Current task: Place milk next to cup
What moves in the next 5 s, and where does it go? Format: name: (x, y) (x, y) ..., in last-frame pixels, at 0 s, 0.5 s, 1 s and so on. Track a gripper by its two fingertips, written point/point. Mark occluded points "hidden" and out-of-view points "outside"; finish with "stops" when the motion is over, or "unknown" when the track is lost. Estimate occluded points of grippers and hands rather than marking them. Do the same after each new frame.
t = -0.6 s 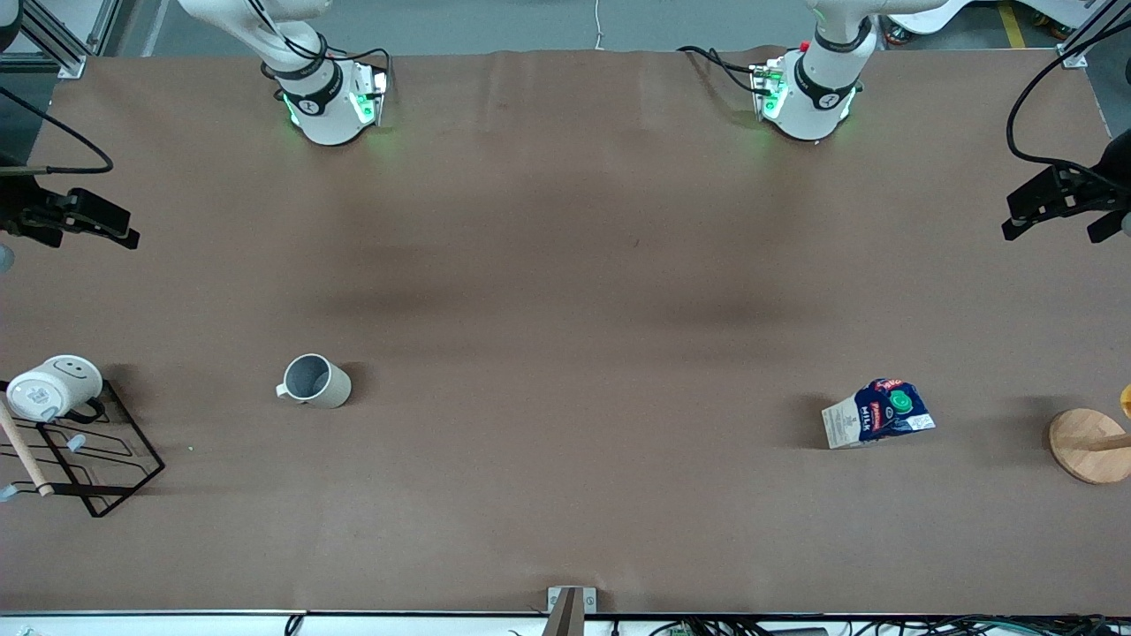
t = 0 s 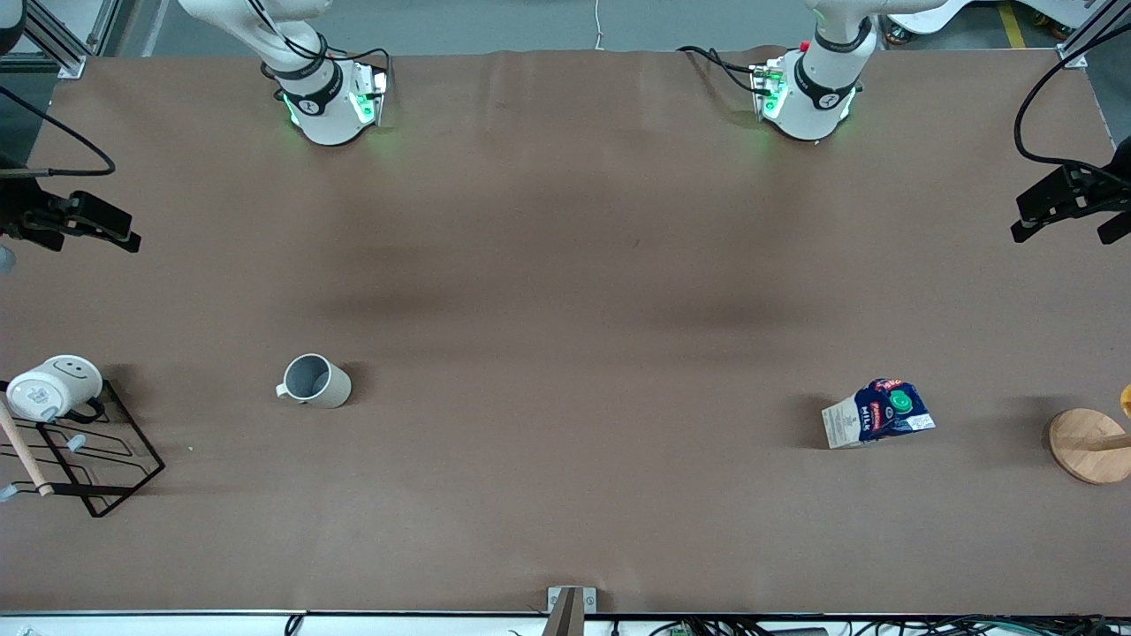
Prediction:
grey cup: (315, 380) (315, 380) (315, 380) (315, 380) (317, 379) (319, 378) (418, 359) (524, 346) (544, 350) stops
blue and white milk carton: (877, 413) (877, 413) (877, 413) (877, 413) (877, 413) (877, 413) (877, 413) (877, 413) (869, 417) (855, 423) (804, 411)
robot's left gripper: (1017, 238)/(1097, 239) (1002, 257)/(1077, 257) (985, 276)/(1056, 276) (986, 276)/(1058, 276) (981, 283)/(1052, 282) (940, 371)/(1003, 371) (901, 409)/(958, 409) (884, 419)/(937, 419) (886, 421)/(914, 420) (871, 424)/(896, 424) (821, 414)/(847, 414)
robot's right gripper: (64, 245)/(135, 246) (154, 311)/(215, 309) (254, 360)/(306, 357) (301, 379)/(349, 375) (333, 380)/(353, 379) (334, 378)/(336, 378) (436, 351)/(439, 352) (555, 343)/(558, 343) (563, 351)/(565, 352) (557, 353)/(567, 354) (540, 352)/(582, 358)

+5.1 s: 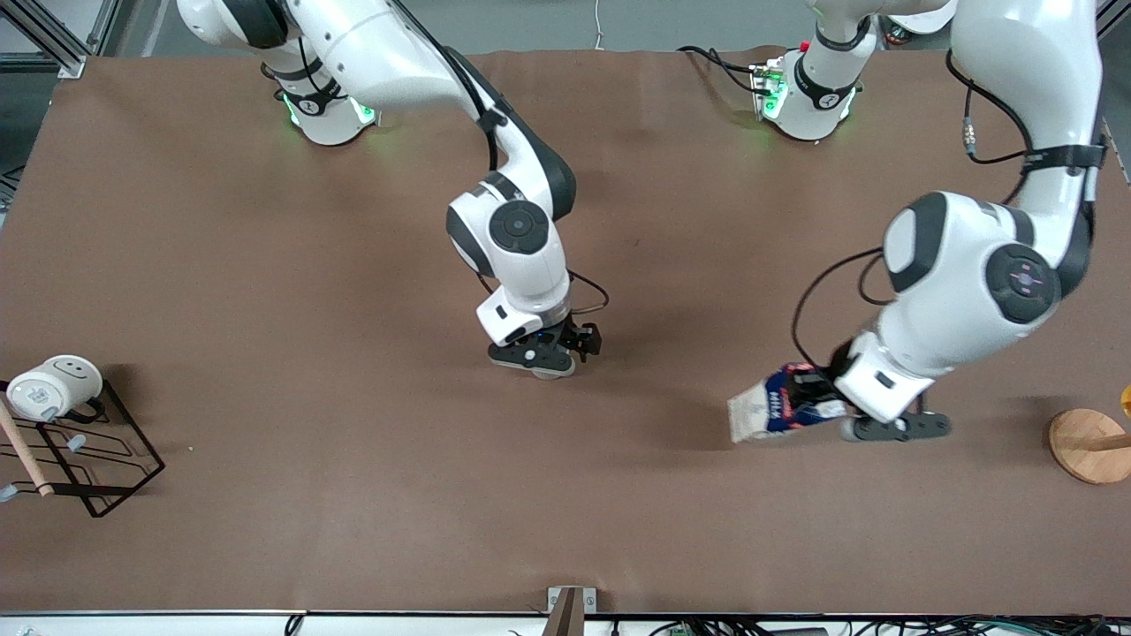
blue and white milk carton: (783, 405) (703, 361) (624, 317) (573, 290) (562, 287) (555, 284) stops
robot's left gripper: (793, 403)/(818, 402) (689, 351)/(715, 349) (608, 303)/(635, 300) (557, 256)/(583, 255) (554, 262)/(578, 261) (546, 272)/(569, 271) (543, 278)/(567, 277) (523, 278)/(573, 275) (550, 284)/(608, 273) (731, 377)/(786, 347) (871, 348)/(938, 327)
robot's right gripper: (533, 350)/(582, 358) (429, 339)/(485, 352) (228, 314)/(287, 324) (107, 275)/(171, 279) (74, 245)/(144, 250) (56, 195)/(129, 201) stops

